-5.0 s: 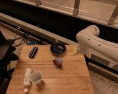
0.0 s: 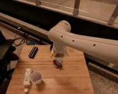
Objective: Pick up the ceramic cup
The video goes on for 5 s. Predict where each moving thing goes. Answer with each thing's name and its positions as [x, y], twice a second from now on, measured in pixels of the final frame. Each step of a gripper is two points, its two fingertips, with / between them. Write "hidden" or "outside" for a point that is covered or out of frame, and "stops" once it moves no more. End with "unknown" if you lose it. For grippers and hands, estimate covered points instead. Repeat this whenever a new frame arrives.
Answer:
robot's right gripper: [52, 57]/[68, 56] [48, 60]/[64, 58] [44, 64]/[60, 60] [39, 65]/[56, 61] [36, 66]/[53, 62] [36, 67]/[52, 63] [36, 69]/[51, 65] [35, 70]/[51, 67] [35, 72]/[50, 68] [36, 73]/[51, 71] [37, 76]/[51, 74]

